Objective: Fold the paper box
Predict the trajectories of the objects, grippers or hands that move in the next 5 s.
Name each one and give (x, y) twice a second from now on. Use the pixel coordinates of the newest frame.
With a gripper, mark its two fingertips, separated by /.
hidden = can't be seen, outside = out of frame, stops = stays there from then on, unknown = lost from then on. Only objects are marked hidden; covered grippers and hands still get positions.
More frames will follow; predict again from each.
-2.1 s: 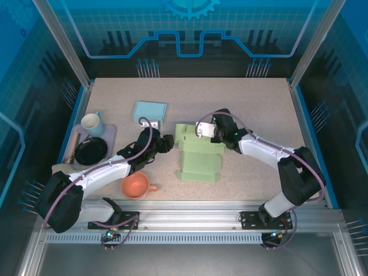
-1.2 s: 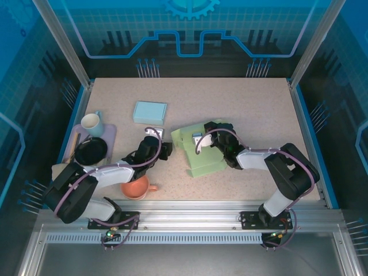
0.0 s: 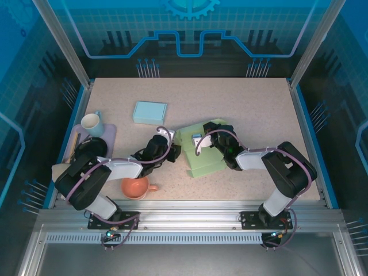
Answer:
robot's left gripper: (173, 145)/(179, 146) (174, 142)/(180, 143) (178, 142)/(184, 143) (167, 141)/(175, 143) (161, 140)/(168, 142) (169, 140)/(175, 143) (174, 140)/(180, 143) (182, 143)/(187, 146) (180, 139)/(188, 142) (177, 138)/(183, 139) (173, 134)/(174, 134)

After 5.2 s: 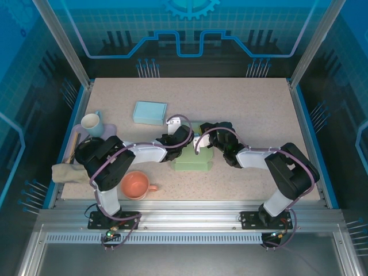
robot's right gripper: (201, 126)/(201, 126) (203, 126)/(203, 126) (203, 126)/(203, 126) (205, 126)/(205, 122) (214, 111)/(220, 104) (210, 116)/(218, 116) (204, 123)/(211, 125) (201, 122)/(207, 125) (205, 125)/(212, 127) (207, 138)/(215, 139) (208, 138)/(217, 139)

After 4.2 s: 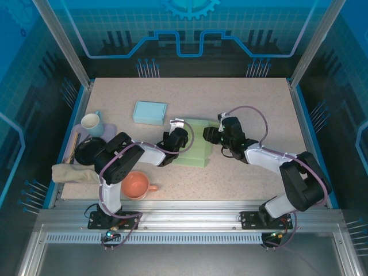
robot's right gripper: (206, 131)/(213, 132) (207, 138)/(215, 138) (209, 137)/(217, 137) (205, 134)/(212, 134) (195, 134)/(202, 134) (208, 127)/(217, 126) (231, 128)/(241, 128) (222, 131)/(231, 131) (213, 132)/(221, 131) (208, 133)/(215, 132) (199, 134)/(206, 132)

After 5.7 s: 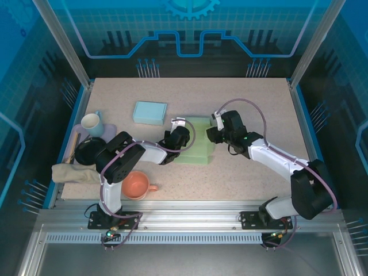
robot's right gripper: (210, 131)/(219, 128) (210, 136)/(217, 134) (205, 133)/(210, 131) (207, 130)/(212, 128) (215, 127)/(219, 127) (207, 128)/(213, 128) (213, 129)/(216, 129) (214, 131)/(220, 131) (204, 130)/(212, 130) (214, 126)/(219, 126) (205, 127)/(213, 127)

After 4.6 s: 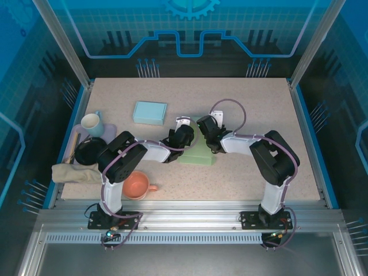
green paper box: (197, 141) (193, 141) (196, 139) (201, 133) (192, 147) (191, 147) (192, 141) stops
robot's left gripper: (181, 128)/(182, 129) (179, 128)/(179, 129) (180, 126)/(180, 126) (196, 99)/(197, 100) (196, 128)/(196, 129) (197, 132)/(196, 132) (193, 134)/(193, 135) (193, 129)/(192, 137) (198, 120)/(198, 129) (191, 102)/(203, 111) (163, 145)/(180, 146)
robot's right gripper: (214, 127)/(220, 127) (204, 128)/(212, 128) (214, 127)/(225, 127) (248, 134)/(263, 133) (252, 142)/(269, 141) (252, 142)/(269, 142) (253, 142)/(270, 142) (254, 143)/(270, 142) (252, 143)/(269, 142) (250, 143)/(266, 142) (245, 144)/(261, 142)

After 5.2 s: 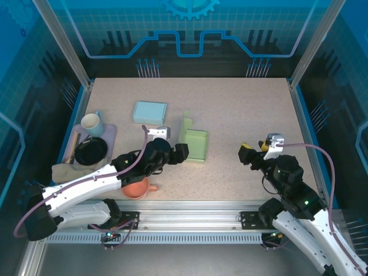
robot's left gripper: (168, 147)/(185, 147) (179, 131)/(191, 132) (190, 125)/(190, 125) (194, 128)/(194, 128) (195, 130)/(195, 130) (192, 131)/(192, 131) (188, 127)/(188, 127) (190, 125)/(190, 125) (190, 126)/(191, 126) stops
robot's right gripper: (243, 143)/(259, 142) (239, 144)/(255, 142) (239, 144)/(255, 142) (233, 143)/(249, 140) (227, 138)/(241, 134) (213, 139)/(221, 129) (216, 129)/(220, 116) (214, 136)/(215, 124) (217, 135)/(218, 122) (213, 134)/(214, 122) (210, 137)/(209, 127)

